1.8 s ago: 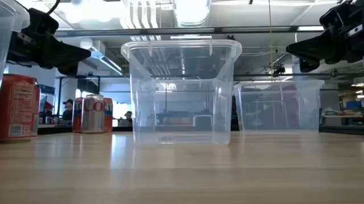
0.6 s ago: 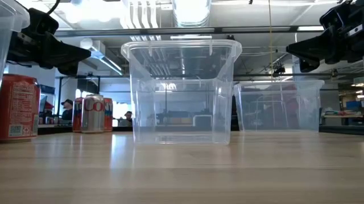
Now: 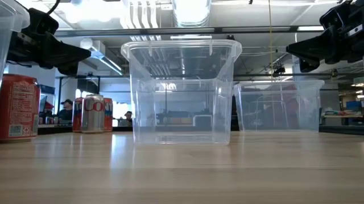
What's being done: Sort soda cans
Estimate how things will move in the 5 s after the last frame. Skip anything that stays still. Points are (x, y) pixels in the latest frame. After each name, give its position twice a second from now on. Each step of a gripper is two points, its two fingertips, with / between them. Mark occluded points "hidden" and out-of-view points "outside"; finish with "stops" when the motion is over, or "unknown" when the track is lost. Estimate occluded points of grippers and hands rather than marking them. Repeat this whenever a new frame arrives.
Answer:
clear plastic bin: (181, 92) (181, 92) (181, 92) (181, 92) (181, 92) (181, 92) (181, 92) (186, 78) (191, 60) (195, 49) (194, 65)
right gripper: (286, 49)/(301, 71) (286, 47)/(300, 64) (285, 46)/(300, 61) (279, 26)/(299, 52) (254, 26)/(273, 50) (218, 48)/(231, 56) (181, 70)/(189, 62) (180, 63)/(184, 54) (187, 49)/(188, 42) (193, 42)/(192, 36) (192, 60)/(191, 55)

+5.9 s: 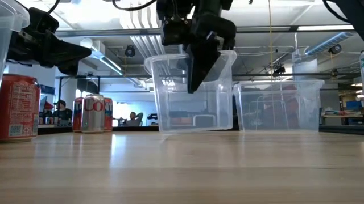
clear plastic bin: (192, 92) (192, 95) (192, 96) (195, 101) stops
clear plastic bin: (8, 33) (8, 33) (8, 33) (8, 33) (8, 33) (8, 33) (8, 33) (8, 33) (9, 36) (11, 52) (14, 68)
left gripper: (92, 52)/(75, 76) (91, 40)/(73, 78) (93, 36)/(73, 74) (94, 20)/(72, 55) outside outside outside outside outside outside outside
right gripper: (190, 93)/(191, 88) (189, 97)/(191, 92) (189, 98)/(191, 92) (185, 91)/(189, 84) (172, 55)/(176, 49) (160, 19)/(164, 15) outside outside outside outside (194, 5)/(197, 2)

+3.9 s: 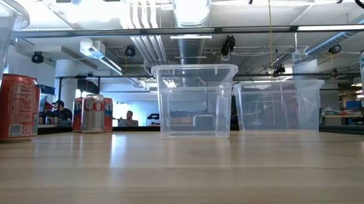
clear plastic bin: (8, 33) (11, 49) (14, 65) (32, 49) (60, 13) (106, 15) (106, 34) (91, 49) (93, 62) (96, 83) (101, 94)
left gripper: outside outside outside outside outside outside (121, 11)/(118, 11) (117, 29)/(114, 28) (125, 47)/(122, 46) (131, 73)/(129, 71) (140, 83)/(135, 82)

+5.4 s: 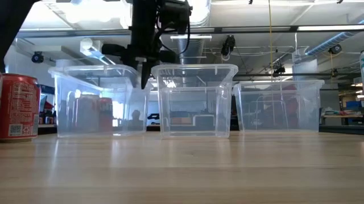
clear plastic bin: (102, 100) (102, 100) (102, 100) (102, 100) (103, 100) (109, 101) stops
clear plastic bin: (279, 106) (279, 106) (279, 106) (279, 106) (279, 106) (279, 106) (279, 106) (279, 106) (279, 106) (282, 98) (285, 91)
left gripper: (143, 89)/(135, 87) (151, 65)/(141, 65) (127, 58)/(122, 58) (123, 74)/(119, 73) (135, 78)/(130, 77) (149, 75)/(145, 74) (147, 60)/(142, 59) (146, 56)/(139, 58) (145, 60)/(136, 66) (147, 55)/(140, 61) (148, 54)/(141, 61)
right gripper: outside outside outside outside (229, 13)/(233, 13) (245, 36)/(248, 36) (258, 61)/(261, 61) (266, 79)/(269, 79) (270, 92)/(273, 91) (264, 84)/(266, 83) (249, 75)/(252, 74)

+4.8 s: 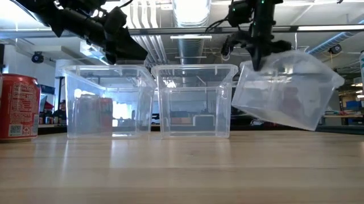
clear plastic bin: (286, 90) (284, 93) (279, 98) stops
left gripper: (148, 53)/(142, 60) (147, 54)/(141, 61) (147, 56)/(140, 63) (147, 56)/(140, 63) (147, 55)/(140, 62) (147, 55)/(140, 62) (147, 55)/(140, 62) (145, 61)/(137, 67) (138, 71)/(131, 75) (134, 74)/(127, 78) (134, 74)/(127, 78)
right gripper: (255, 71)/(258, 70) (241, 81)/(243, 80) (235, 85)/(239, 85) (252, 79)/(259, 79) (273, 74)/(285, 74) (283, 86)/(299, 80) (285, 87)/(300, 80) (274, 74)/(286, 72) (267, 74)/(280, 75) (273, 77)/(289, 79) (277, 75)/(294, 77)

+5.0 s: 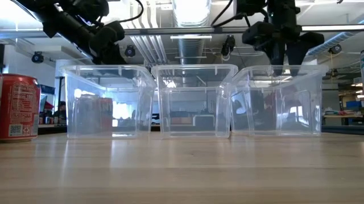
left gripper: (134, 74)/(127, 78) (130, 76)/(123, 79) (146, 84)/(141, 85) (140, 80)/(135, 81) (141, 89)/(137, 89) (140, 88)/(136, 88) (138, 87)/(134, 88) (136, 87)/(133, 87) (126, 90)/(121, 91) (117, 91)/(112, 90) (106, 88)/(101, 88)
right gripper: (277, 75)/(294, 77) (253, 52)/(266, 56) (230, 49)/(245, 51) (231, 48)/(245, 50) (237, 58)/(245, 61) (252, 65)/(259, 67) (266, 73)/(273, 73) (281, 80)/(288, 79) (283, 78)/(291, 77) (292, 83)/(300, 81) (297, 87)/(305, 84)

